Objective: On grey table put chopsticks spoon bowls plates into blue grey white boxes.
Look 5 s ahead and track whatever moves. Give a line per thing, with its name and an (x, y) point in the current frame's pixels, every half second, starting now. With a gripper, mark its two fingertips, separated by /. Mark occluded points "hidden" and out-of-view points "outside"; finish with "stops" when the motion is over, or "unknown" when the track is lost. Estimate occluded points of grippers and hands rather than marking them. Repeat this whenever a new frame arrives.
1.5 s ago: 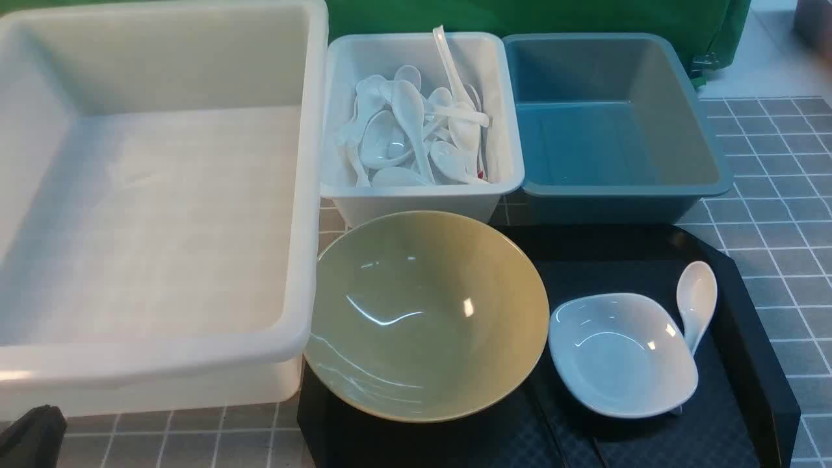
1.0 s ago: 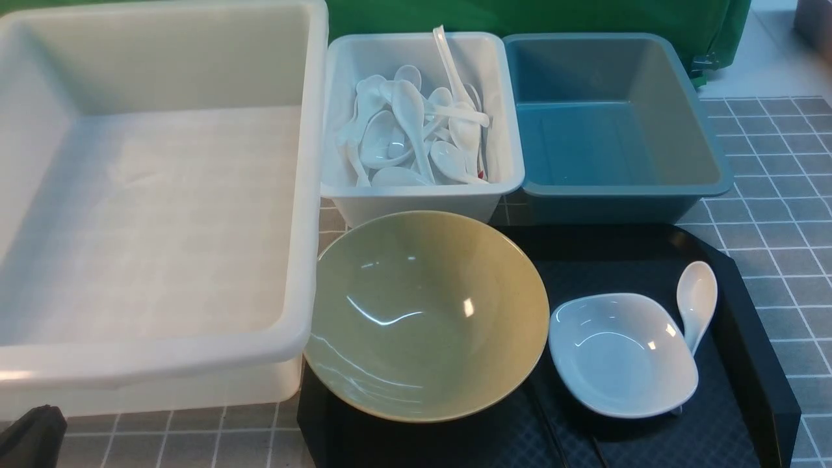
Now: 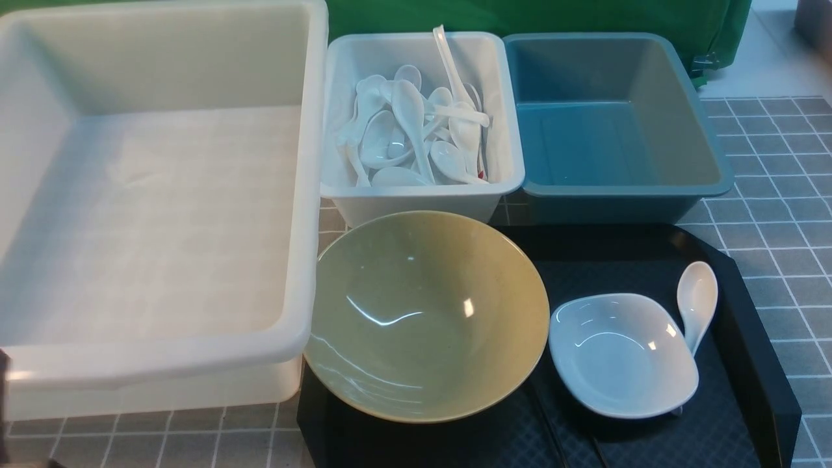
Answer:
large yellow-green bowl: (425, 316) (425, 316) (425, 316) (425, 316) (435, 316) (476, 319) (479, 314) (496, 292) (471, 269) (280, 244) (124, 226)
small white square dish: (623, 355) (623, 355) (623, 355) (623, 355) (624, 355) (629, 356) (632, 356) (646, 358) (657, 359) stops
black chopstick with gold band: (533, 386) (533, 386) (533, 386) (533, 386) (537, 386) (553, 383) (554, 383) (559, 383) stops
robot's left gripper: outside outside outside (390, 223)/(390, 223) (495, 309)/(495, 309) (534, 259)/(543, 266) (400, 230)/(440, 258) (418, 270)/(439, 285) (427, 153)/(428, 154) outside (27, 254)/(42, 249)
robot's right gripper: outside outside outside outside (826, 376)/(831, 374) (826, 375)/(830, 373) (826, 370)/(831, 368) stops

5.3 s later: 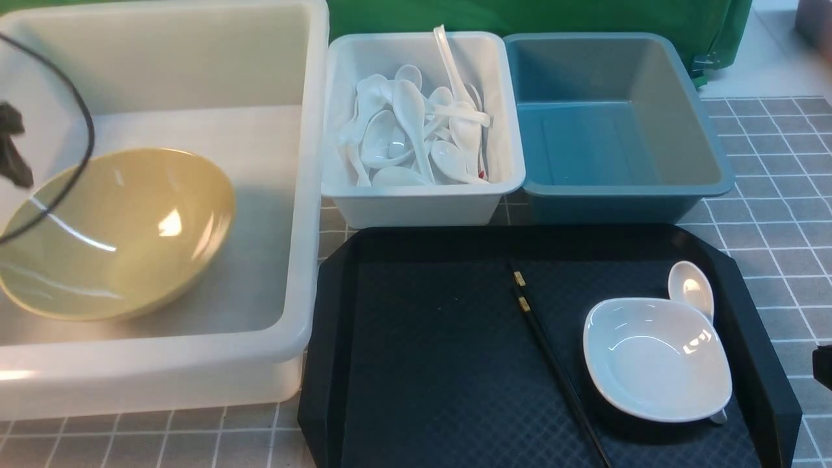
large yellow-green bowl: (114, 234) (110, 234) (71, 254) (71, 254) (71, 254) (71, 254) (68, 252) (59, 248) (55, 242) stops
small white square dish: (657, 359) (657, 359) (657, 359) (657, 359) (572, 255) (486, 151) (362, 146) (219, 267) (226, 289) (211, 303) (216, 307)
robot's left gripper: outside/(29, 176) (58, 280)/(65, 279) outside (95, 175)/(97, 175) (67, 379)/(69, 379) (8, 350)/(10, 350) outside stops
robot's right gripper: (823, 368)/(829, 366) (823, 367)/(829, 365) (787, 384)/(800, 380) (687, 350)/(731, 343) (682, 357)/(699, 355) (688, 227)/(694, 225) (266, 108)/(272, 102) (237, 226)/(241, 220) (234, 256)/(253, 230) (474, 72)/(522, 30) (672, 361)/(722, 348)

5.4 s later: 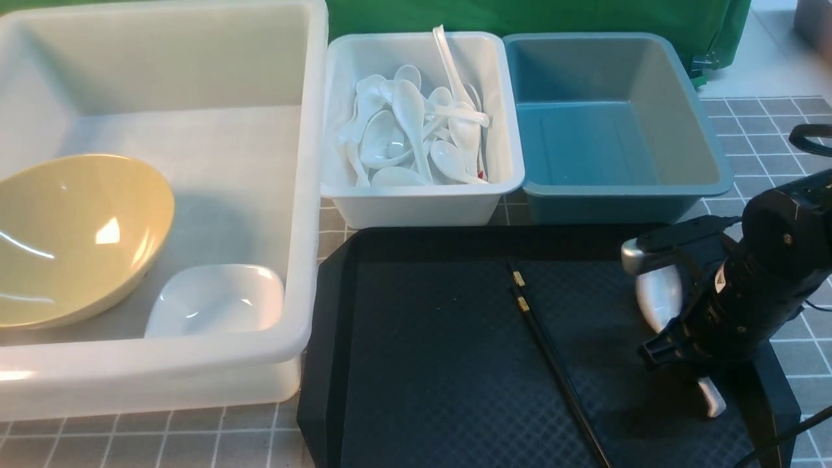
white soup spoon: (676, 333) (467, 55) (394, 94) (372, 144) stops
black chopstick with gold band: (563, 382) (563, 382) (563, 382) (563, 382) (574, 305) (593, 177) (612, 49) (590, 109) (581, 143) stops
black chopstick with gold band: (558, 365) (558, 365) (558, 365) (558, 365) (559, 364) (562, 363) (566, 361) (566, 361) (566, 362) (576, 251) (601, 44)
robot's right gripper: (680, 374)/(699, 368) (480, 124)/(493, 115) (499, 146)/(543, 125) (560, 352)/(606, 336) (539, 367)/(567, 351) (570, 325)/(576, 319) outside (591, 162)/(630, 150) (523, 335)/(543, 317) (523, 229)/(528, 224) outside

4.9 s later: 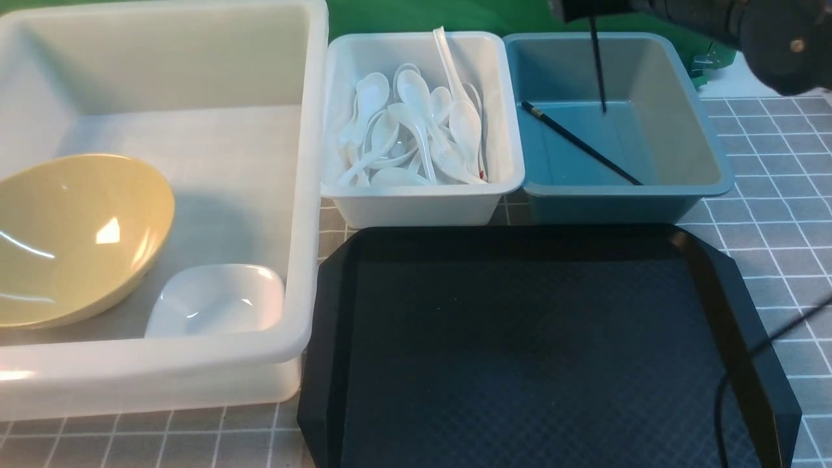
black chopstick with gold band: (594, 29) (629, 105) (625, 110) (620, 115) stops
robot's left gripper: outside outside outside outside outside outside outside outside outside (31, 421)/(32, 421) (36, 420)/(37, 420)
robot's right gripper: outside outside (742, 249)/(746, 246) (766, 458)/(771, 455) outside outside outside stops

